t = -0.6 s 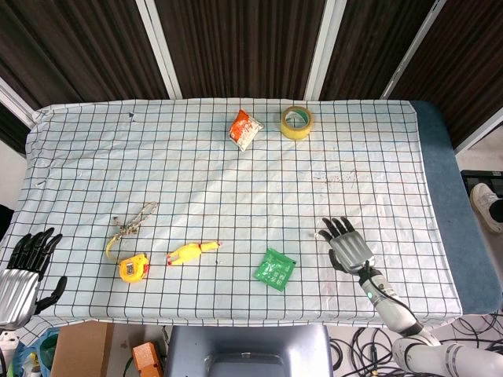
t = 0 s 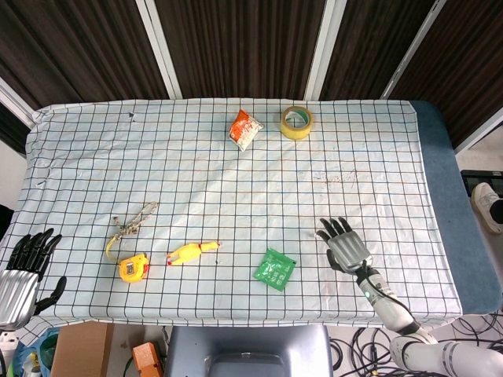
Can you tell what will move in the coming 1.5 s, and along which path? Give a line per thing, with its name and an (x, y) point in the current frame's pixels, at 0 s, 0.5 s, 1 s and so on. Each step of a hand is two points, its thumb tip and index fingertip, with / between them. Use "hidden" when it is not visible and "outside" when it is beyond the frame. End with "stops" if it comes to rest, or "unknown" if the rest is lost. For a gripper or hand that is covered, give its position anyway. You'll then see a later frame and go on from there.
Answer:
right robot hand: (329, 250)/(317, 232) (329, 256)/(317, 237) (351, 271)/(338, 247) (411, 290)/(402, 253)

